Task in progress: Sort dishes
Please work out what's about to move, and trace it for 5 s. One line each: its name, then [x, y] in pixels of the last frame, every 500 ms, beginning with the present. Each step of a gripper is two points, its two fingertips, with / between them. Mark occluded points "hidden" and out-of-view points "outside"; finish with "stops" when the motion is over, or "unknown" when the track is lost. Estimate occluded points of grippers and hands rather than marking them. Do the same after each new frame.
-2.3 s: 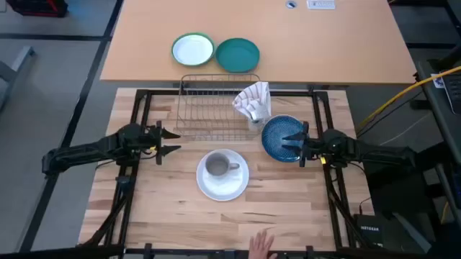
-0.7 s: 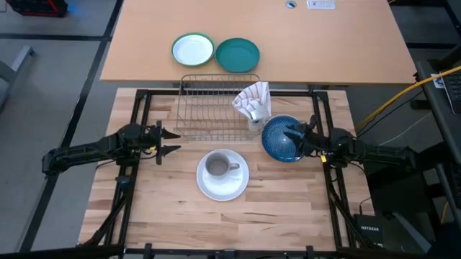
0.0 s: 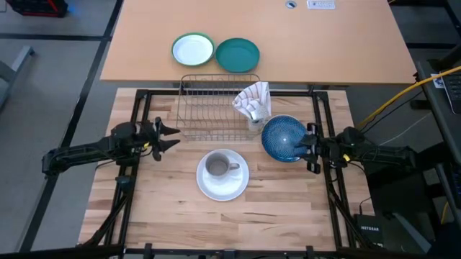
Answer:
robot's right gripper: [293, 154]/[293, 146] [284, 150]/[283, 142] [278, 161]/[276, 155] [278, 172]/[277, 166] [277, 174]/[276, 166] [278, 168]/[278, 162] [281, 163]/[281, 156] [282, 161]/[282, 156] [282, 155]/[282, 154] stops

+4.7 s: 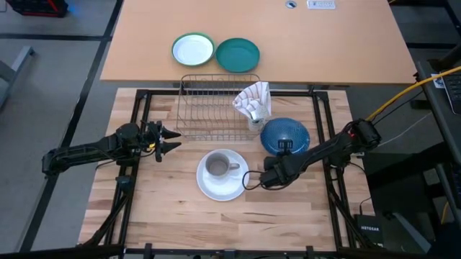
blue patterned plate: [285, 138] [283, 139] [285, 140] [283, 144] [283, 144] [283, 144] [283, 144] [282, 145] [280, 146] stops
robot's left gripper: [181, 136]/[181, 144] [181, 136]/[181, 144] [181, 136]/[181, 144] [181, 136]/[181, 144] [181, 133]/[180, 141] [181, 139]/[177, 149] [231, 154]/[229, 165] [252, 156]/[250, 166] [261, 157]/[259, 167] [271, 156]/[268, 165] [271, 153]/[268, 162]
robot's right gripper: [281, 157]/[281, 156] [280, 157]/[280, 156] [282, 160]/[282, 160] [282, 161]/[282, 160] [281, 160]/[281, 160] [282, 161]/[282, 160] [282, 162]/[282, 162] [282, 164]/[282, 163] [278, 164]/[278, 163] stops

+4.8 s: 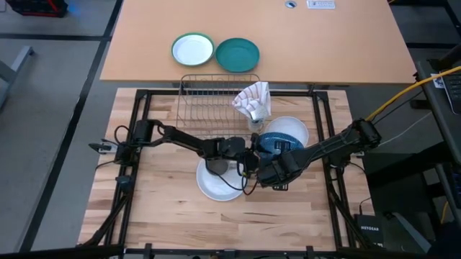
blue patterned plate: [279, 146] [276, 147] [274, 149] [276, 152] [279, 160] [275, 164] [254, 160] [228, 144] [211, 126] [201, 108] [193, 97]
robot's left gripper: [271, 153]/[268, 163] [271, 153]/[268, 161] [270, 158]/[269, 159] [270, 161]/[269, 163] [271, 169]/[270, 170] [264, 172]/[264, 173] [245, 167]/[244, 168] [220, 153]/[220, 154] [209, 132]/[208, 133] [198, 108]/[197, 108] [190, 106]/[189, 106]
robot's right gripper: [277, 165]/[277, 164] [273, 165]/[273, 164] [273, 165]/[273, 164] [273, 168]/[273, 165] [271, 161]/[271, 158] [267, 154]/[267, 151] [267, 152]/[267, 149] [267, 151]/[266, 148] [267, 146]/[266, 143] [266, 140]/[265, 137] [266, 131]/[265, 129]

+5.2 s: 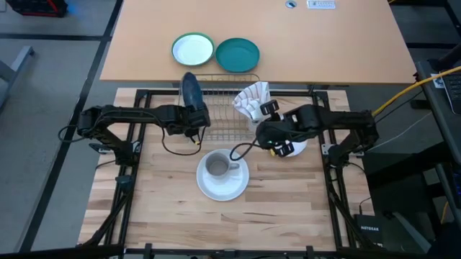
blue patterned plate: [192, 99] [197, 97] [202, 99] [206, 103] [208, 106] stops
robot's left gripper: [192, 107]/[190, 107] [195, 105]/[194, 106] [199, 108]/[197, 108] [204, 112]/[202, 113] [208, 113]/[203, 115] [208, 110]/[202, 113] [207, 108]/[201, 112] [201, 106]/[195, 111] [191, 100]/[188, 107] [191, 112]/[193, 120] [195, 130]/[198, 139]
robot's right gripper: [267, 129]/[266, 126] [267, 128]/[266, 125] [267, 128]/[266, 125] [267, 128]/[266, 125] [267, 128]/[266, 125] [267, 129]/[266, 126] [267, 131]/[266, 129] [267, 132]/[266, 130] [263, 143]/[262, 140] [251, 166]/[250, 164] [245, 169]/[244, 167]

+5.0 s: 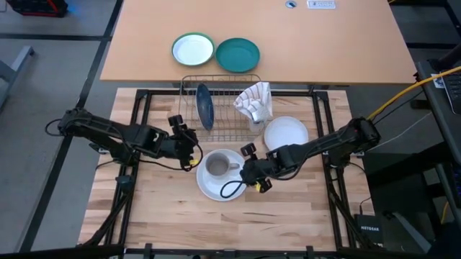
gray mug: [219, 165] [219, 165] [219, 165] [215, 167] [212, 170] [209, 171] [209, 171] [209, 172] [212, 173] [227, 174] [242, 176]
robot's right gripper: [245, 169]/[244, 167] [241, 173]/[240, 169] [240, 174]/[237, 165] [240, 171]/[237, 163] [230, 177]/[228, 168] [229, 182]/[228, 172] [225, 185]/[225, 176] [223, 179]/[223, 171] [223, 176]/[223, 173] [231, 173]/[231, 170] [253, 171]/[252, 168]

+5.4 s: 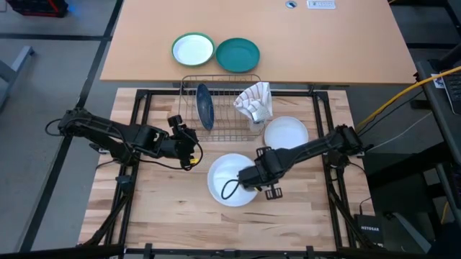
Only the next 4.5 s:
gray mug: [254, 177] [260, 179] [265, 182] [268, 189] [272, 194] [274, 196] stops
robot's left gripper: [196, 131]/[198, 140] [195, 131]/[198, 140] [195, 131]/[198, 140] [196, 132]/[199, 140] [193, 135]/[196, 143] [193, 139]/[197, 147] [202, 141]/[205, 149] [208, 155]/[208, 164] [207, 179]/[201, 186] [215, 179]/[209, 183]
robot's right gripper: [268, 177]/[267, 174] [276, 179]/[276, 176] [280, 183]/[280, 180] [280, 184]/[280, 181] [288, 197]/[288, 194] [288, 206]/[289, 203] [291, 209]/[293, 206] [289, 213]/[293, 208] [293, 219]/[297, 211] [293, 223]/[298, 214]

